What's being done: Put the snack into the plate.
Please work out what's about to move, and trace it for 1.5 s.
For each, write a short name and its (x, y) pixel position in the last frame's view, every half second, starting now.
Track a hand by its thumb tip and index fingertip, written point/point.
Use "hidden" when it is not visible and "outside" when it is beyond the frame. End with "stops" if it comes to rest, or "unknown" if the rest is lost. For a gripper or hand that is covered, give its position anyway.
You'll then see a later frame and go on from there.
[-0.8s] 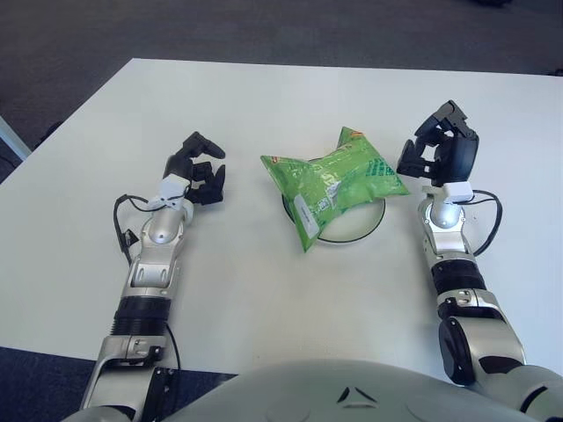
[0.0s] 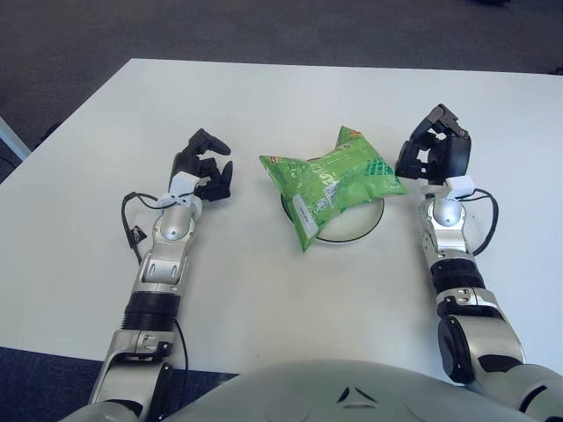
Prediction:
left robot hand: (230, 162)/(229, 153) (236, 156)/(234, 147) (240, 152)/(237, 142) (238, 150)/(236, 142)
right robot hand: (406, 142)/(411, 141) (404, 151)/(408, 149) (402, 158)/(406, 157) (401, 158)/(405, 159)

